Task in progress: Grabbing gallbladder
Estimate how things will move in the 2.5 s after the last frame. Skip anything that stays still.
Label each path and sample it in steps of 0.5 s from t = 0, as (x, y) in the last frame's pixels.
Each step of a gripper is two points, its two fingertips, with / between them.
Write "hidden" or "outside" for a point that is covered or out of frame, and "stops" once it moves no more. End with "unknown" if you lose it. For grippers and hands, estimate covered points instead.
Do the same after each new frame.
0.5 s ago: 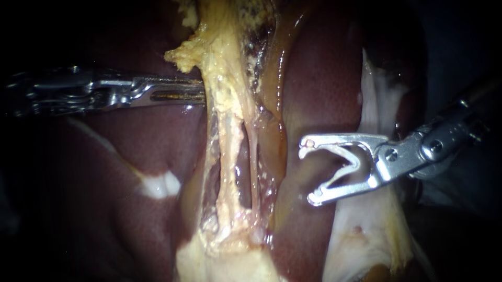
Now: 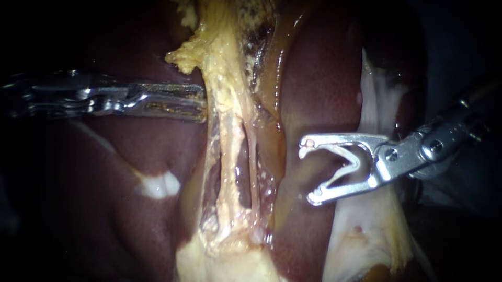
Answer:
left gripper: (205, 92)/(207, 115) (173, 90)/(188, 125) (173, 60)/(194, 100) (176, 34)/(202, 79) (193, 31)/(216, 67) (213, 43)/(216, 52)

